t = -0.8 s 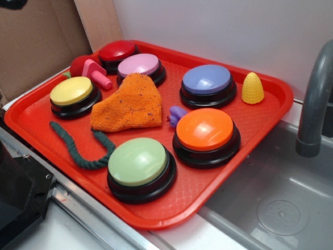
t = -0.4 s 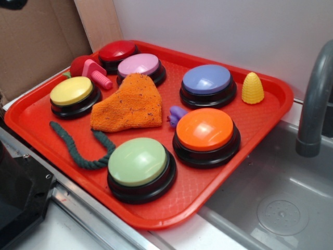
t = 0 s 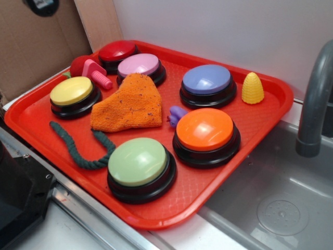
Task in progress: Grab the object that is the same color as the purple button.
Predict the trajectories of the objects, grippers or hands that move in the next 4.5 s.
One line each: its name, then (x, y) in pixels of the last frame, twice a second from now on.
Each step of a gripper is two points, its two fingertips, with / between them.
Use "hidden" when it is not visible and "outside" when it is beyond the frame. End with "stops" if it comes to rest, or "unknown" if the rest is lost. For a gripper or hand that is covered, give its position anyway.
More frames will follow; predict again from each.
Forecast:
small purple toy: (178, 117) (178, 117) (178, 117) (178, 117) (178, 117) (178, 117) (177, 119) (178, 116) (171, 106) (145, 80)
robot's right gripper: outside/(52, 3) (102, 2)/(95, 24) (133, 33)/(113, 59) (165, 60)/(140, 86) (177, 88)/(151, 114) (185, 100)/(158, 126) (190, 104)/(163, 130) (192, 108)/(175, 124) (186, 105)/(172, 118) (150, 69)/(145, 79)

